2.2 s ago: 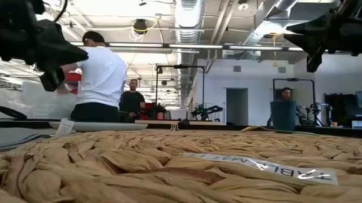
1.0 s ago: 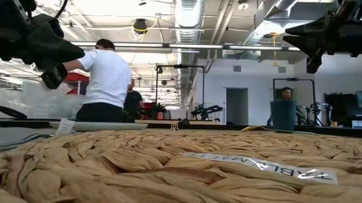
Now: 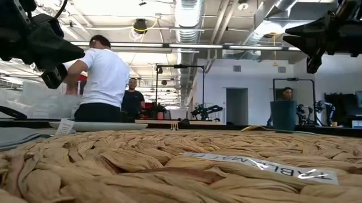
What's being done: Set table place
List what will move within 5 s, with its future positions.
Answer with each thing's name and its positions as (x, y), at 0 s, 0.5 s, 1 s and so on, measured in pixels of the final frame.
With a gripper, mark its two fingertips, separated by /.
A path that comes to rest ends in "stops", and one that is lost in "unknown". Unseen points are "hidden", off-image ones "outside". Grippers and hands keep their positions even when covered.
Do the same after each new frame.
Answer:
pale grey plate: (98, 126) (98, 126) (98, 126) (98, 126) (98, 126) (98, 126) (98, 126) (98, 126) (98, 126) (98, 126) (89, 126)
left gripper: (85, 55)/(84, 51) (85, 55)/(84, 51) (85, 50)/(84, 46) (86, 38)/(84, 34) (86, 27)/(85, 22) (87, 16)/(85, 12) outside outside (157, 65)/(155, 63) (173, 101)/(172, 99) (145, 118)/(148, 115)
right gripper: (282, 38)/(284, 30) (282, 38)/(284, 30) (283, 36)/(285, 28) (284, 30)/(287, 23) (286, 25)/(288, 17) (288, 19)/(291, 10) outside outside (301, 7)/(305, 5) (298, 9)/(302, 8) (277, 5)/(301, 10)

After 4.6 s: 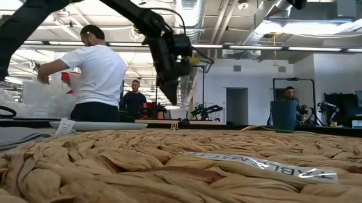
pale grey plate: (98, 126) (87, 126) (85, 124) (98, 126) (102, 126) stops
left gripper: (175, 105)/(174, 104) (138, 121)/(141, 118) (87, 124)/(93, 120) (103, 125)/(109, 121) (122, 105)/(142, 106) (139, 81)/(173, 86) (164, 68)/(192, 72) (174, 91)/(190, 92) (181, 111)/(187, 109) (175, 117)/(184, 116) (170, 123)/(179, 122)
right gripper: (298, 10)/(301, 8) (272, 4)/(301, 11) (265, 5)/(299, 12) (263, 5)/(297, 12) (263, 4)/(297, 11) (269, 13)/(297, 19) (288, 48)/(291, 47) (285, 33)/(285, 30) (282, 21)/(281, 16) (283, 24)/(281, 20) (285, 26)/(282, 21)

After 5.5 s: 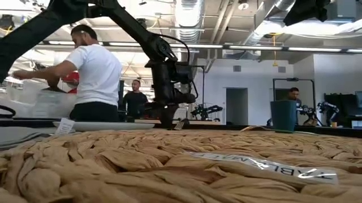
pale grey plate: (104, 126) (97, 126) (90, 125) stops
wooden fork: (178, 126) (169, 126) (161, 126) stops
left gripper: (167, 129)/(171, 127) (165, 120)/(168, 118) (163, 111)/(165, 109) (182, 70)/(200, 67) (178, 33)/(205, 26) (175, 23)/(202, 13) (173, 25)/(200, 16) (170, 27)/(197, 19) (165, 29)/(191, 22) (160, 28)/(187, 22) (159, 24)/(187, 20)
right gripper: (286, 26)/(284, 21) (290, 28)/(287, 22) (294, 30)/(291, 23) (298, 63)/(313, 56) (301, 101)/(316, 98) (300, 123)/(308, 121) (296, 134)/(302, 133) (293, 134)/(299, 133) (285, 114)/(291, 113) (283, 101)/(289, 100) (284, 122)/(289, 119)

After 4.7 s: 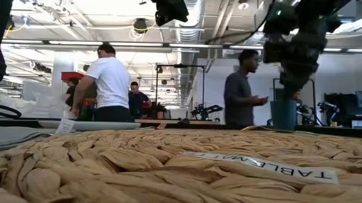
left gripper: (159, 26)/(186, 21) (160, 24)/(188, 21) (167, 29)/(196, 28) (198, 47)/(225, 45) (251, 86)/(260, 83) (262, 112)/(266, 110) (246, 129)/(252, 128) (244, 131)/(248, 131) (259, 112)/(263, 111) (254, 110)/(258, 107) (220, 106)/(226, 102)
right gripper: (285, 102)/(291, 100) (282, 125)/(288, 121) (275, 104)/(282, 101) (277, 84)/(273, 74) (296, 78)/(291, 69) (305, 76)/(299, 67) (306, 76)/(301, 67) (306, 77)/(300, 68) (306, 77)/(300, 68) (304, 77)/(299, 68) (293, 85)/(290, 75)

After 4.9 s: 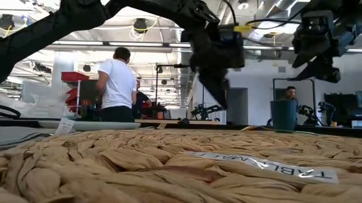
left gripper: (225, 110)/(227, 107) (203, 90)/(222, 84) (202, 72)/(221, 64) (201, 58)/(220, 48) (203, 58)/(221, 49) (202, 59)/(221, 49) (211, 57)/(227, 47) (235, 77)/(241, 72) (243, 108)/(248, 104) (237, 128)/(243, 126) (227, 131)/(232, 130)
right gripper: (295, 80)/(292, 67) (284, 108)/(278, 105) (265, 121)/(258, 119) (249, 130)/(243, 129) (252, 125)/(247, 123) (251, 130)/(244, 129) (260, 98)/(238, 94) (275, 73)/(267, 67) (288, 73)/(282, 65) (294, 77)/(287, 69) (294, 77)/(288, 70)

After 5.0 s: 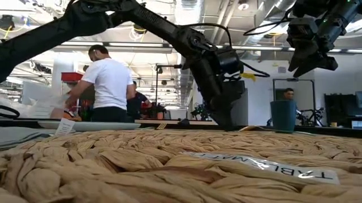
wooden knife: hidden (206, 121) (206, 103) (218, 94) (229, 72) (244, 68) (261, 69) (277, 69) (286, 118) (303, 135) (303, 135)
left gripper: (227, 131)/(232, 130) (224, 127)/(227, 126) (228, 107)/(232, 105) (245, 99)/(250, 96) (256, 73)/(262, 69) (270, 68)/(277, 63) (284, 68)/(292, 62) (298, 68)/(308, 60) (292, 121)/(299, 117) (292, 120)/(300, 118) outside
right gripper: (294, 77)/(288, 70) (293, 76)/(288, 70) (292, 76)/(287, 70) (291, 76)/(287, 70) (292, 76)/(287, 70) (291, 75)/(286, 70) (289, 74)/(285, 69) (288, 73)/(284, 68) (281, 74)/(277, 68) (281, 74)/(277, 68) (273, 90)/(268, 84)

